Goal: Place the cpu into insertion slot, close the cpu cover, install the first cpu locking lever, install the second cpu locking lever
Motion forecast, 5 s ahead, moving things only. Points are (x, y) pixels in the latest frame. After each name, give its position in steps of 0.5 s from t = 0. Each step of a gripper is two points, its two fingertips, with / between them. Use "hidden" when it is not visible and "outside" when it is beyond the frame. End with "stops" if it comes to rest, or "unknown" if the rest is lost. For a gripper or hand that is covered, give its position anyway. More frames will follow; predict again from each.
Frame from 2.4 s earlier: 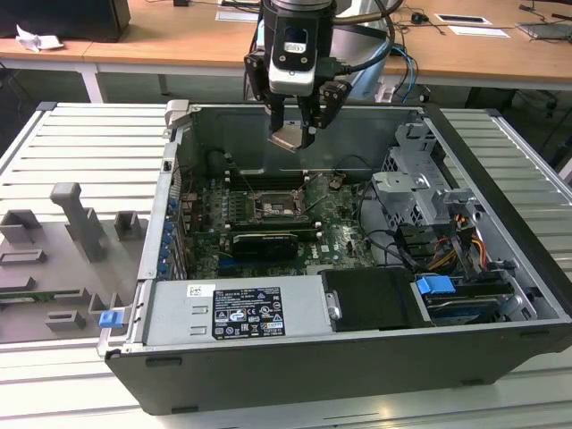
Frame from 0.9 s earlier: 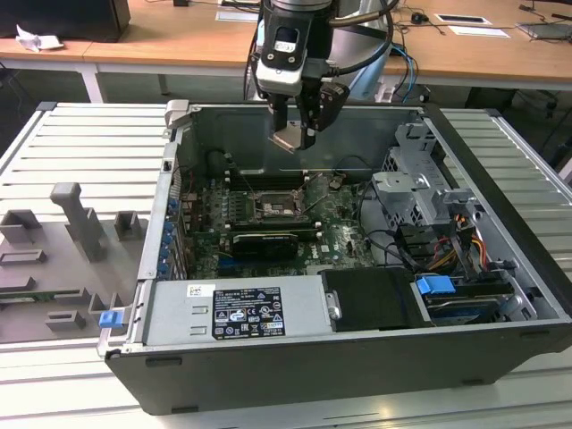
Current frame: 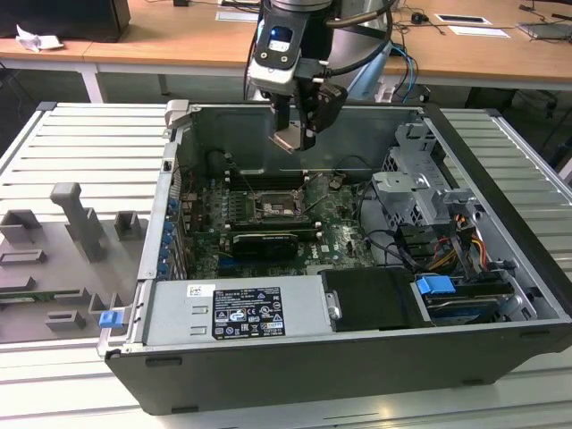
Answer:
silver CPU chip: (290, 138) (290, 138) (291, 139) (291, 139) (291, 141) (292, 144) (292, 149) (291, 157) (290, 165) (290, 173) (288, 178)
gripper: (305, 152)/(283, 137) (304, 153)/(284, 137) (304, 154)/(286, 137) (304, 155)/(287, 138) (303, 157)/(288, 139) (303, 159)/(289, 141) (303, 161)/(289, 143) (301, 170)/(290, 152) (299, 179)/(291, 160) (296, 188)/(293, 169) (292, 192)/(289, 172)

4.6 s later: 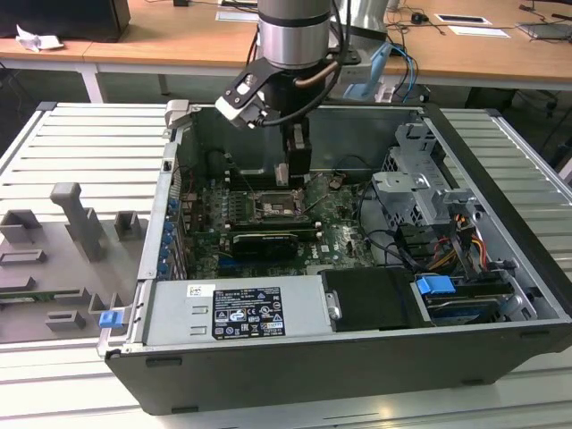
silver CPU chip: (290, 174) (287, 179) (285, 183) (283, 186) (282, 189) (281, 193) (280, 195) stops
gripper: (296, 190)/(292, 170) (292, 193)/(288, 173) (289, 200)/(285, 180) (287, 204)/(284, 184) (286, 205)/(283, 186) (284, 207)/(282, 188) (282, 211)/(280, 192) stops

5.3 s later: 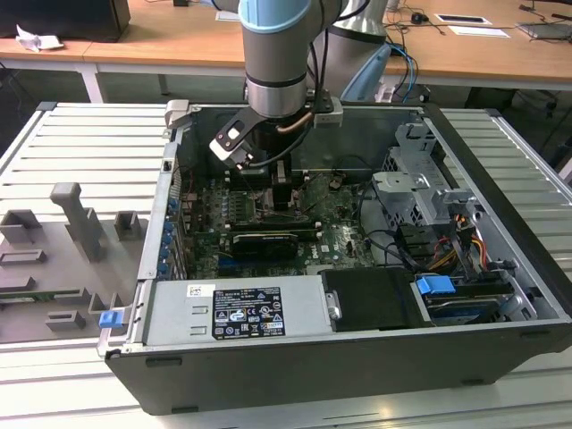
gripper: (281, 212)/(279, 194) (280, 212)/(278, 193) (279, 214)/(278, 195) (279, 216)/(278, 198) (279, 217)/(278, 199) (280, 218)/(278, 200) (280, 219)/(278, 198) (280, 215)/(278, 194) (280, 209)/(279, 197) (280, 204)/(279, 199) (280, 199)/(280, 198)

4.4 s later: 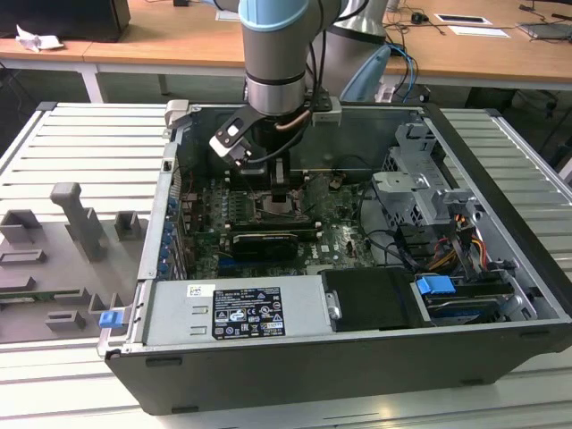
gripper: (280, 205)/(279, 198) (280, 199)/(280, 199) (280, 197)/(280, 197) (285, 196)/(285, 196) (288, 196)/(288, 196) (289, 195)/(289, 195) (290, 192)/(290, 192) (291, 191)/(291, 191) stops

